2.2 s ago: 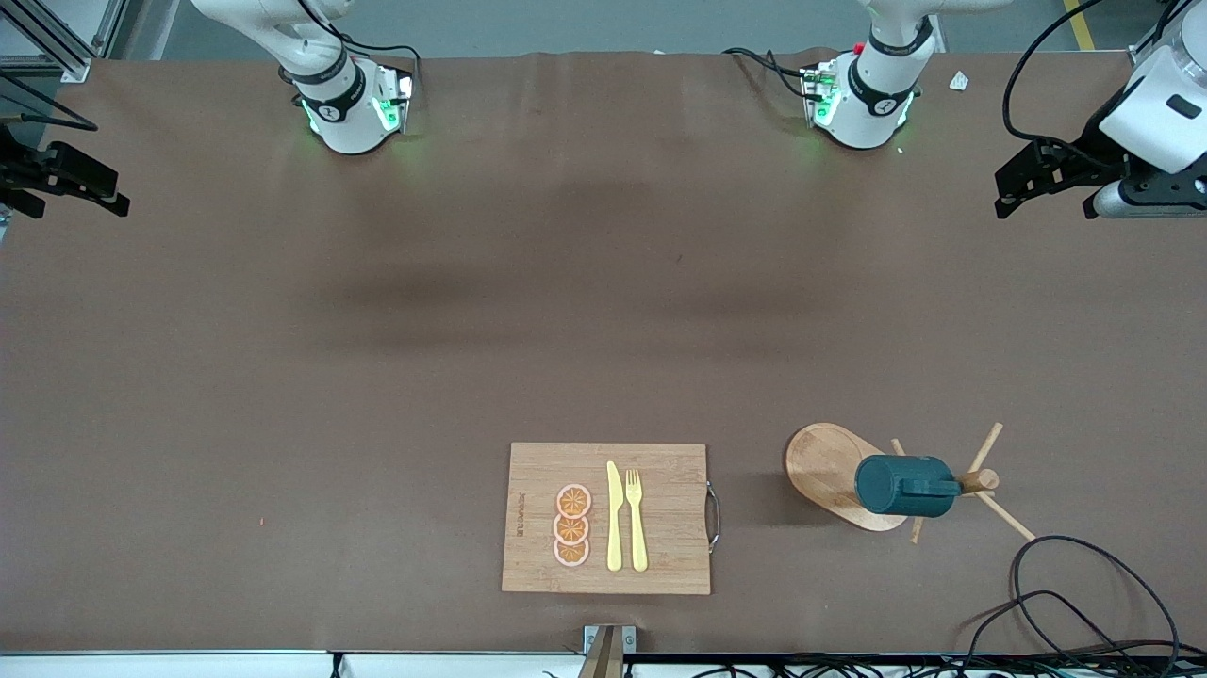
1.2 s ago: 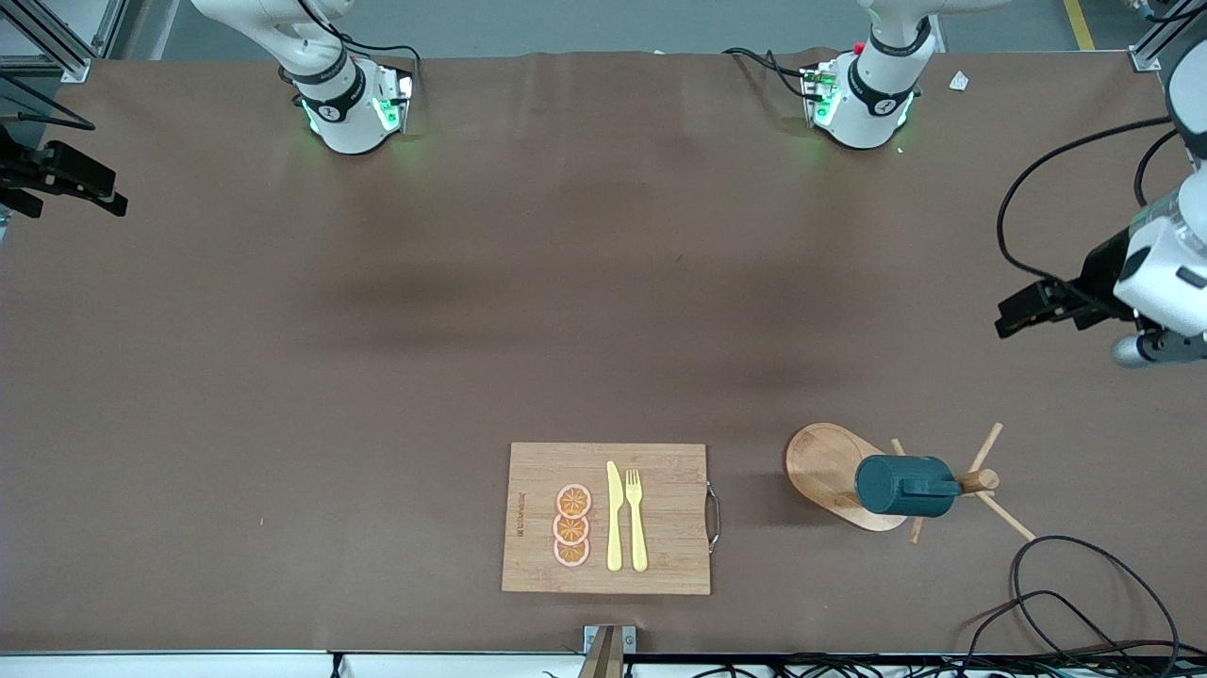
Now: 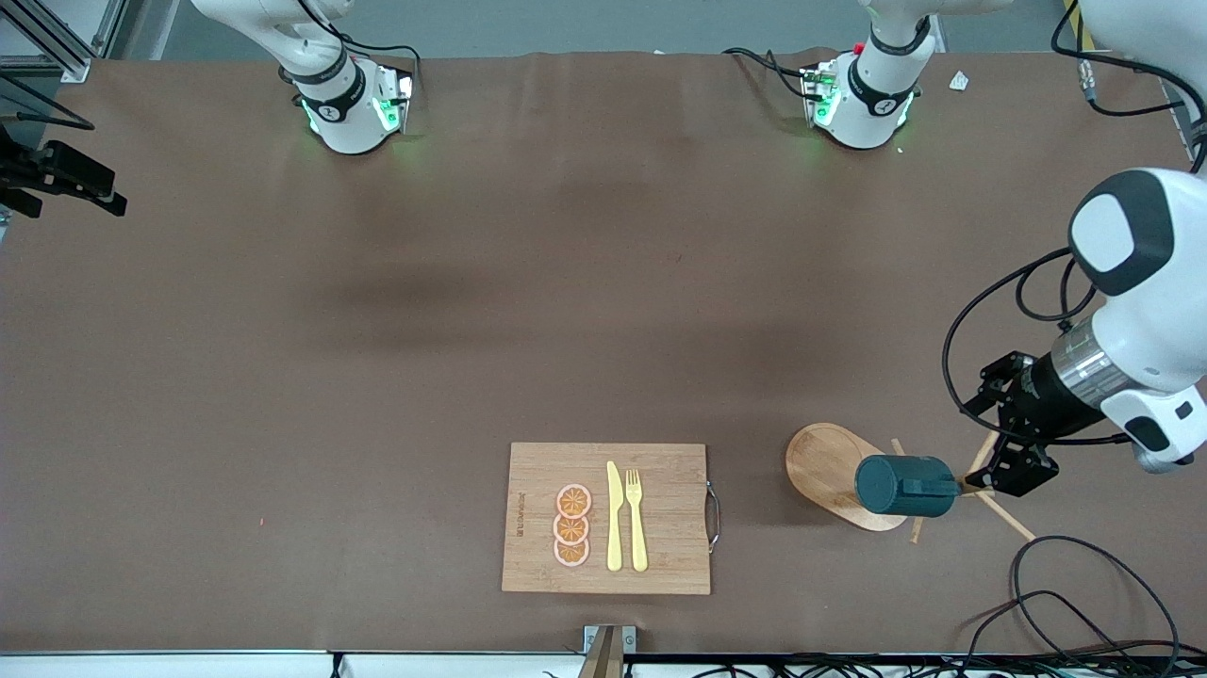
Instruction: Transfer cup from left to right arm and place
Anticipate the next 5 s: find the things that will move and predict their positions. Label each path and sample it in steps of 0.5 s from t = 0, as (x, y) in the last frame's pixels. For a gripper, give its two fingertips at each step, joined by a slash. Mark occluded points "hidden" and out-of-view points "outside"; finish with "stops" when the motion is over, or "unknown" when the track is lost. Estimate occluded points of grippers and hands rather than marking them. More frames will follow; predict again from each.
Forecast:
dark teal cup: (907, 486) (907, 486) (907, 486) (907, 486) (903, 492) (902, 492) (896, 495) (867, 490) (785, 462) (678, 412) (605, 377)
robot's left gripper: (973, 483)/(965, 418) (959, 507)/(937, 440) (944, 521)/(922, 456) (934, 523)/(914, 460) (928, 526)/(909, 464) (922, 526)/(903, 463) (917, 523)/(901, 469) (898, 526)/(882, 470) (800, 496)/(796, 442) (661, 431)/(684, 390) (578, 383)/(618, 357)

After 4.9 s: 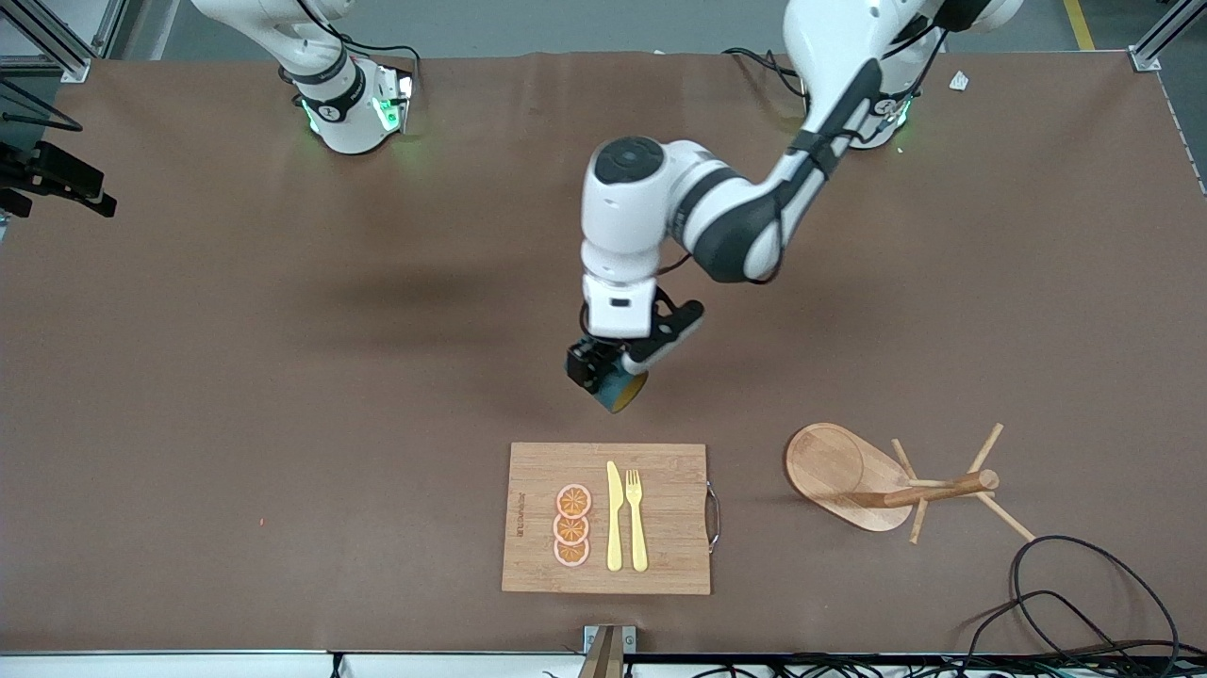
dark teal cup: (613, 379) (579, 370) (545, 362) (518, 367) (509, 352) (513, 341) stops
robot's left gripper: (592, 389)/(628, 360) (550, 372)/(595, 356) (520, 363)/(568, 357) (494, 366)/(542, 373) (488, 348)/(531, 358) (492, 334)/(535, 345) (479, 304)/(527, 315) (483, 268)/(534, 271) (487, 221)/(538, 215) (537, 202)/(588, 177) (640, 241)/(690, 200)
robot's right gripper: (32, 210)/(110, 209) (47, 226)/(123, 226) (59, 252)/(132, 253) (70, 275)/(139, 278) (93, 281)/(158, 283) (182, 301)/(242, 309) (275, 316)/(327, 325) (329, 321)/(377, 329) (397, 320)/(444, 328) (438, 328)/(484, 338) (463, 333)/(497, 341)

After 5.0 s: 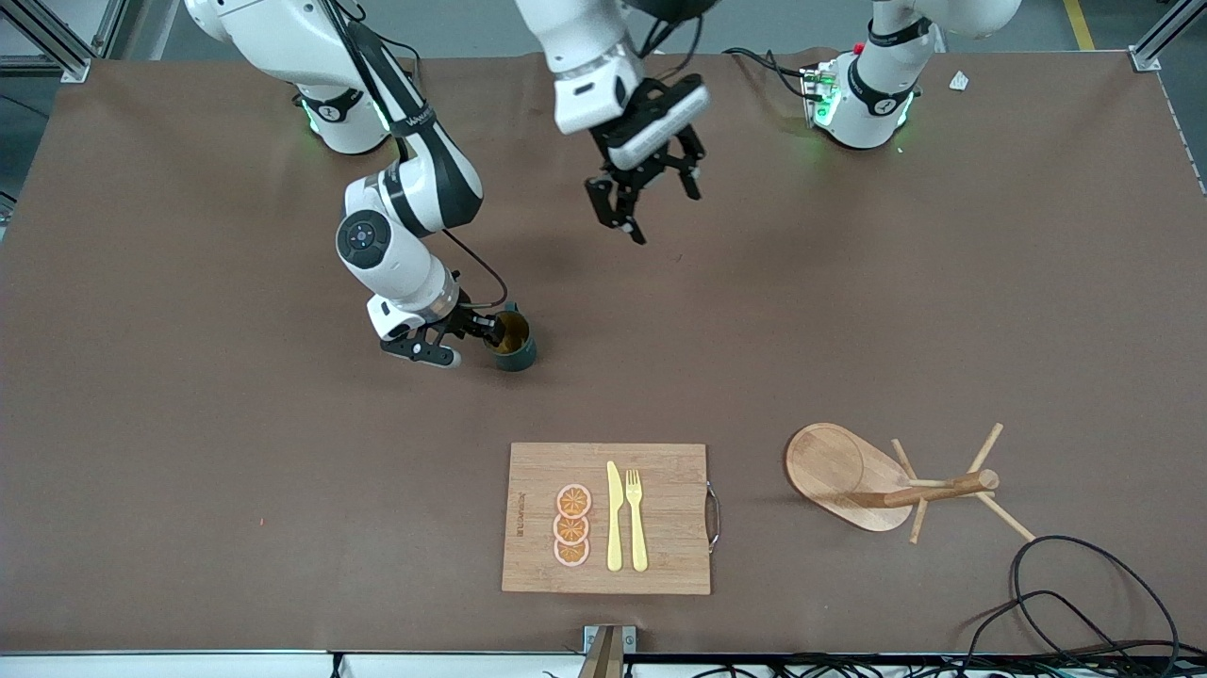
dark teal cup: (511, 341) (520, 339) (448, 350) (366, 363) (305, 374) (289, 370) (278, 369) (268, 369) stops
robot's left gripper: (645, 242)/(695, 201) (745, 283)/(802, 238) (850, 314)/(915, 275) (958, 314)/(1032, 288) (1015, 307)/(1096, 294) (1029, 251)/(1114, 245) (1006, 212)/(1090, 208) (999, 207)/(1080, 205) (1002, 208)/(1083, 205) (1008, 209)/(1088, 205) (1014, 209)/(1094, 205)
robot's right gripper: (464, 334)/(496, 340) (494, 330)/(496, 331) (448, 345)/(450, 344) (342, 374)/(343, 372) (284, 387)/(285, 385) (264, 386)/(265, 384) (259, 384)/(260, 382) (247, 386)/(248, 382) (236, 397)/(251, 359) (193, 373)/(234, 334) (146, 330)/(210, 315)

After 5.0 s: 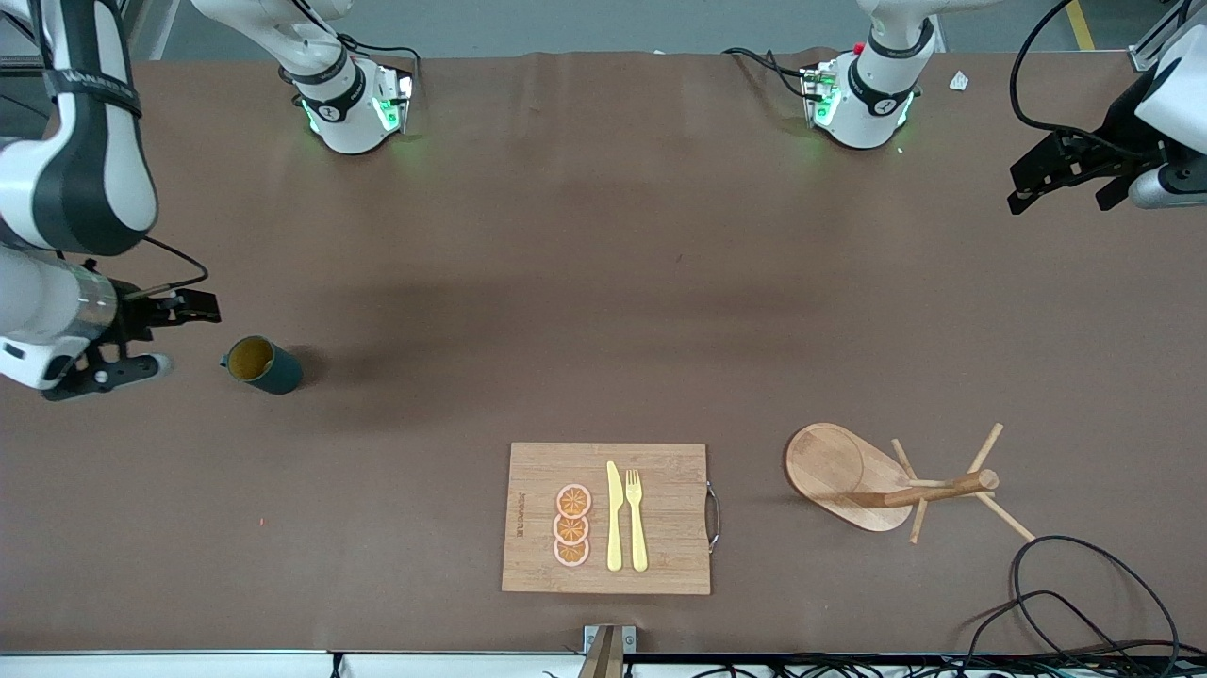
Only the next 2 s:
robot's right gripper: (152, 333)/(215, 315) (82, 305)/(155, 305) (79, 296)/(153, 296) (81, 273)/(155, 272) (28, 224)/(107, 226)

